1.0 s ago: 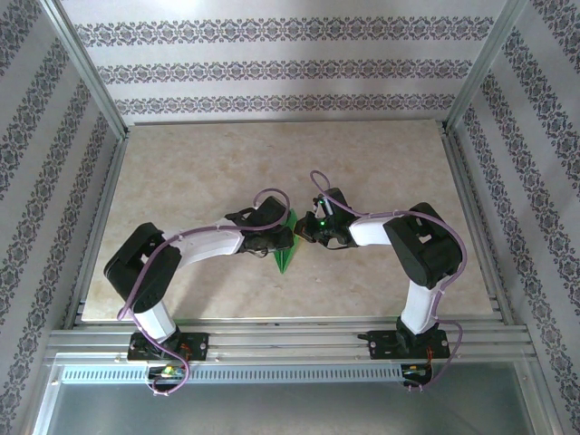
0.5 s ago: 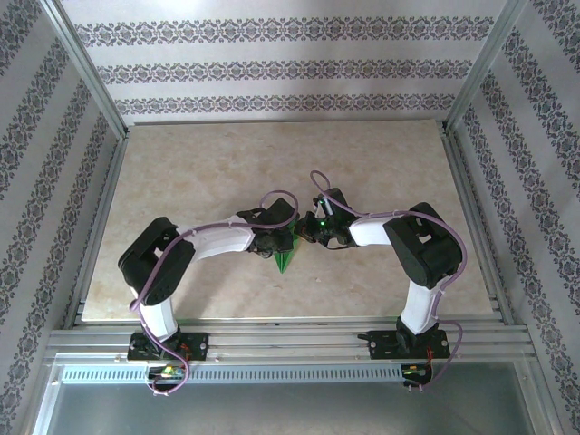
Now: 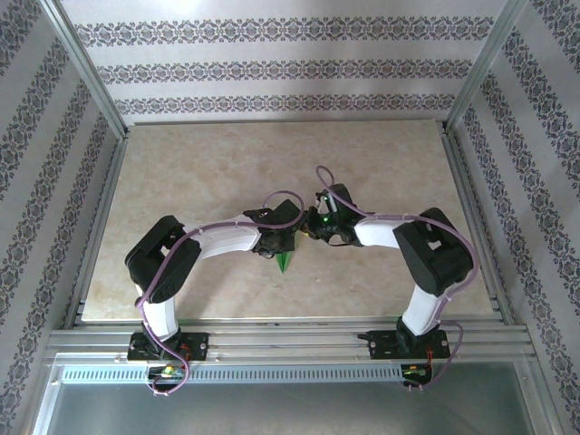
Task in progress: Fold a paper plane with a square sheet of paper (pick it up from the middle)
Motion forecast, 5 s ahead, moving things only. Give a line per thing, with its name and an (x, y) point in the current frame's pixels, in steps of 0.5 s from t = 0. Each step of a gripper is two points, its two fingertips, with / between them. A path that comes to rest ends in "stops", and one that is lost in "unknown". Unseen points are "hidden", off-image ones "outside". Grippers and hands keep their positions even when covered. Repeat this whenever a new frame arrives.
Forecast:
green paper plane: (285, 240) (279, 239) (279, 240) (278, 240) (279, 213) (281, 192) stops
robot's left gripper: (280, 246)/(282, 246) (272, 245)/(275, 245) (270, 247)/(277, 247) (271, 247)/(272, 248) (273, 210)/(273, 210) (277, 200)/(278, 200) (276, 201)/(282, 202) (276, 202)/(280, 202) (274, 198)/(283, 196) (265, 184)/(280, 181) (178, 190)/(212, 179)
robot's right gripper: (294, 225)/(297, 228) (313, 208)/(317, 212) (314, 212)/(318, 216) (314, 212)/(318, 216) (324, 202)/(339, 211) (346, 200)/(368, 208) (346, 205)/(368, 213) (346, 206)/(368, 215) (346, 205)/(367, 214) (346, 203)/(369, 212) (387, 170)/(420, 181)

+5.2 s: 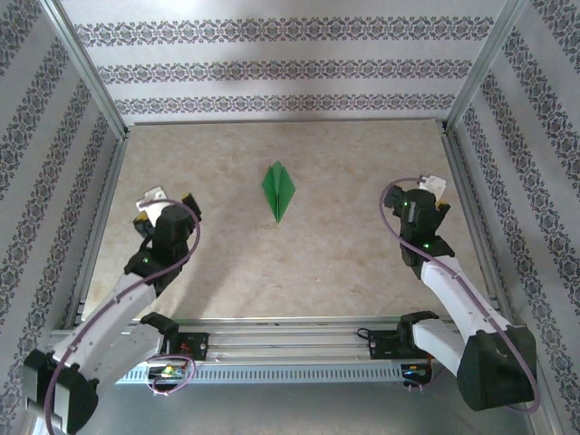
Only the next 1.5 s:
robot's left gripper: (149, 213)/(183, 198) (144, 222)/(177, 213) (166, 210)/(197, 209) (168, 203)/(200, 202)
robot's right gripper: (400, 187)/(432, 200) (384, 198)/(417, 202) (374, 197)/(406, 197) (379, 195)/(410, 196)

